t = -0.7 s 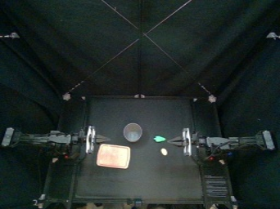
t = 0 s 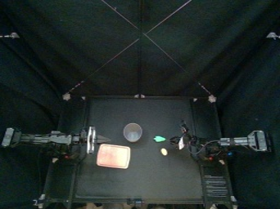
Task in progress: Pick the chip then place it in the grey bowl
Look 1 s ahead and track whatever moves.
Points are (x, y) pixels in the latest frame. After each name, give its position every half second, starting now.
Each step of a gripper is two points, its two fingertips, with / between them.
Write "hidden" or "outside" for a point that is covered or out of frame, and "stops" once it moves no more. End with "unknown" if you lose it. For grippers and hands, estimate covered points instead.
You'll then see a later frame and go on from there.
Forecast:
right gripper: (170, 143)/(168, 140) (167, 151)/(164, 147) (166, 154)/(161, 149)

